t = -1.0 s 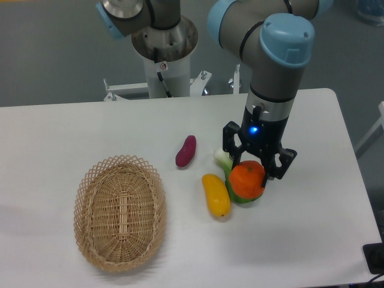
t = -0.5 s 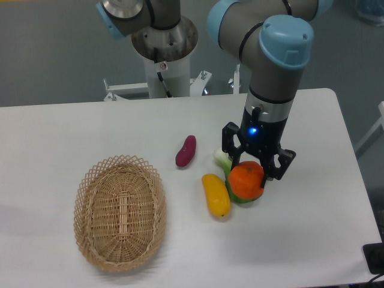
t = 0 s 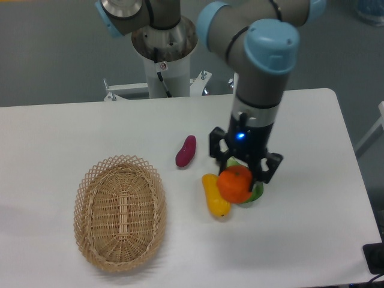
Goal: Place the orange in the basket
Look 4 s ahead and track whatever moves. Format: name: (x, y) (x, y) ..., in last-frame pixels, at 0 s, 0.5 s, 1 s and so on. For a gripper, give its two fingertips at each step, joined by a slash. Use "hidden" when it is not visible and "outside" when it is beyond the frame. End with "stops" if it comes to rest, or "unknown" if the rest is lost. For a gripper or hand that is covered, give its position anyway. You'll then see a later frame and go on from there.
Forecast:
orange: (235, 184) (163, 198) (124, 217) (121, 228) (120, 234) (121, 236) (118, 235) stops
gripper: (252, 185)/(228, 173) (183, 198)/(158, 189) (135, 216)/(113, 207) (131, 231)/(111, 223) (131, 234)/(110, 225) (132, 234)/(109, 224) (135, 235)/(104, 222) (149, 240)/(115, 226) (157, 235)/(123, 220)

